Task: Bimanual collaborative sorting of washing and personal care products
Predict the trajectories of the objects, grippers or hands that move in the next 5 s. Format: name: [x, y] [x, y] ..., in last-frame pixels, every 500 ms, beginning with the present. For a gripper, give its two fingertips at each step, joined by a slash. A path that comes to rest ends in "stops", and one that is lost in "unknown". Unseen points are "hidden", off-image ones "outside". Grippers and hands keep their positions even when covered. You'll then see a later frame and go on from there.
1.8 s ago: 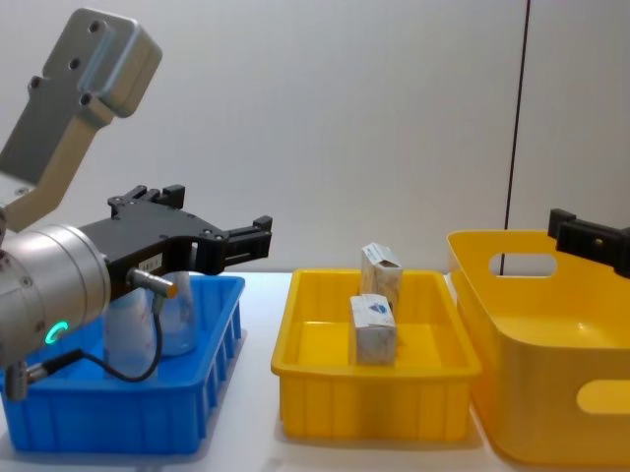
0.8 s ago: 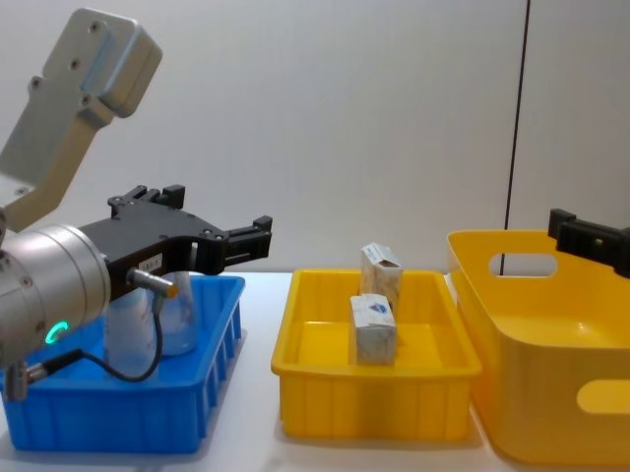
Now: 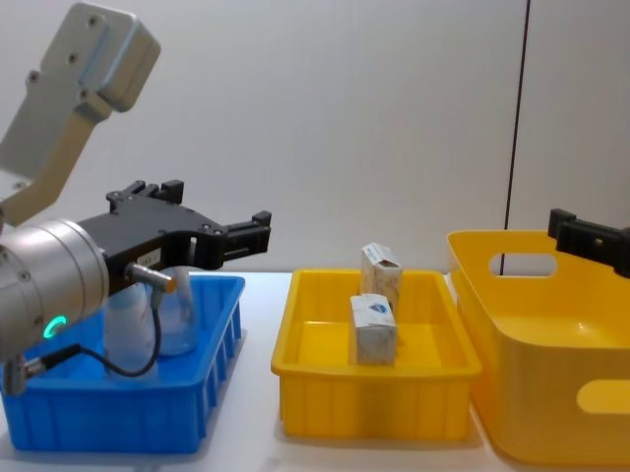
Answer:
blue and white facial cleanser tube: [129, 305] [129, 305] [129, 305] [129, 305] [129, 305] [131, 305] [139, 304] [155, 249] [179, 183] [232, 127] [285, 71]
left gripper: [174, 191]/[264, 227] [137, 196]/[227, 228] [100, 201]/[191, 228] [78, 217]/[169, 238] [79, 251]/[167, 262] [100, 284]/[169, 288] [120, 295]/[162, 299] [137, 238]/[173, 241] [162, 169]/[196, 171] [217, 114]/[251, 115] [273, 59]/[306, 60]

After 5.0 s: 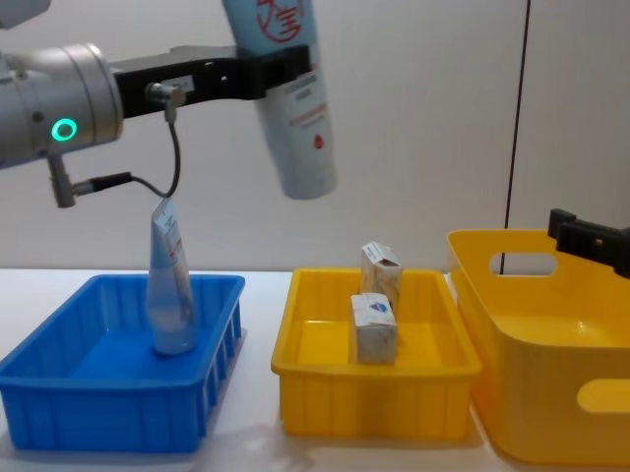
blue and white facial cleanser tube: [285, 71] [346, 62] [380, 57] [389, 54] [391, 54] [392, 54] [391, 53] [392, 53] [384, 53] [392, 54] [467, 62]
left gripper: [273, 59]/[306, 60] [339, 45]/[367, 44] [375, 37]/[401, 36] [384, 35]/[410, 33] [386, 34]/[413, 32] [387, 34]/[413, 32] [387, 34]/[413, 32] [387, 34]/[413, 32] [382, 33]/[422, 31] [370, 29]/[435, 31] [370, 29]/[435, 31]
right gripper: [554, 223]/[628, 215] [545, 221]/[628, 209] [507, 210]/[594, 190] [470, 191]/[551, 164] [447, 168]/[524, 135] [425, 149]/[499, 112] [400, 143]/[469, 105] [373, 140]/[433, 109] [355, 127]/[391, 108] [365, 119]/[393, 106] [441, 116]/[467, 106]

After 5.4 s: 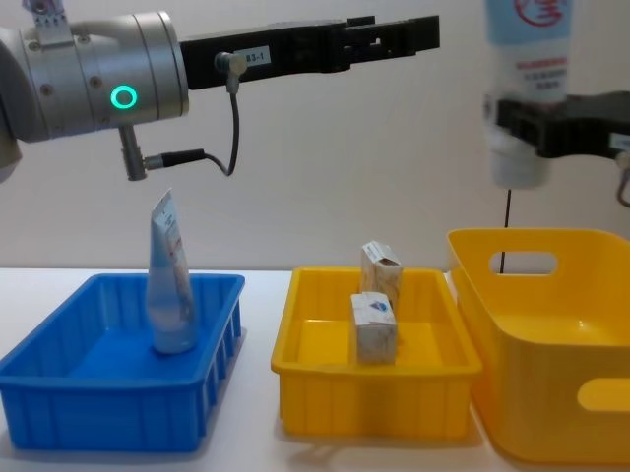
blue and white facial cleanser tube: [527, 69] [597, 121] [616, 200] [628, 326] [627, 324] stops
left gripper: [370, 29]/[435, 31] [370, 29]/[435, 31] [370, 29]/[435, 31] [370, 29]/[435, 31] [361, 45]/[427, 50] [345, 67]/[414, 76] [303, 114]/[376, 132] [261, 151]/[339, 176] [218, 174]/[302, 204] [176, 196]/[265, 232] [176, 196]/[265, 232]
right gripper: [501, 113]/[526, 106] [572, 164]/[600, 157] [581, 204]/[628, 198] [577, 213]/[628, 207] [574, 218]/[628, 212] [570, 223]/[628, 216] [560, 224]/[628, 217] [554, 225]/[628, 217] [554, 224]/[628, 216] [553, 223]/[628, 215] [523, 232]/[613, 222]

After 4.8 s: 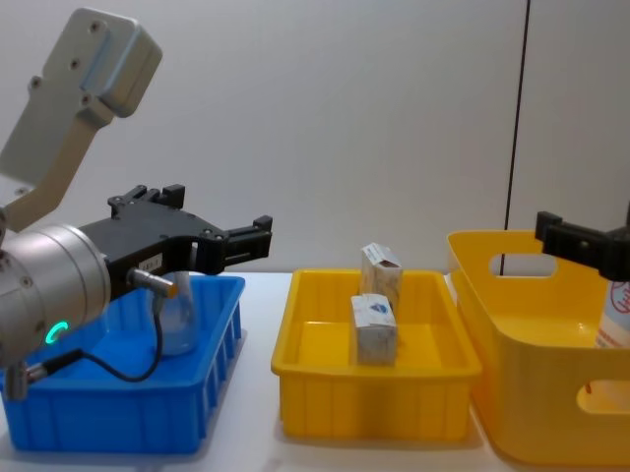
white soap box with blue logo: [373, 342] [373, 342] [373, 342] [373, 342] [373, 342] [373, 342] [373, 342] [370, 342] [370, 337] [394, 287] [443, 211]
right gripper: [540, 226]/[628, 215] [498, 240]/[586, 231] [453, 249]/[539, 241] [407, 256]/[490, 248] [375, 285]/[458, 278] [354, 301]/[436, 296] [347, 311]/[419, 308] [349, 319]/[395, 313] [357, 314]/[389, 309] [381, 257]/[412, 252] [430, 178]/[462, 173]

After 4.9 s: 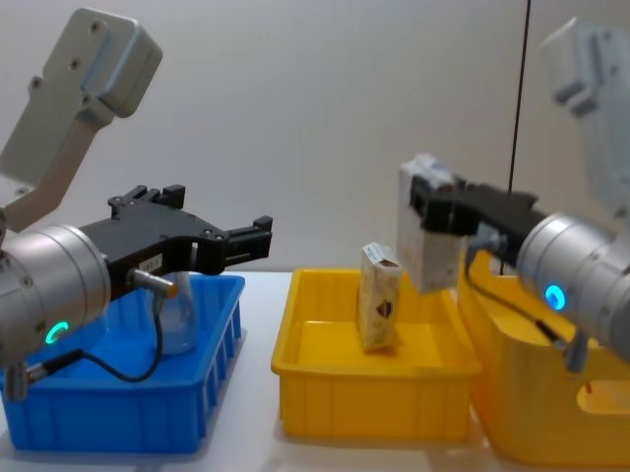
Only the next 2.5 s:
white soap box with blue logo: [429, 223] [500, 162] [544, 188] [533, 242] [523, 297] [514, 340]
right gripper: [416, 191]/[448, 186] [486, 125]/[519, 121] [531, 149]/[564, 144] [525, 160]/[580, 157] [520, 171]/[595, 170] [516, 180]/[607, 180]

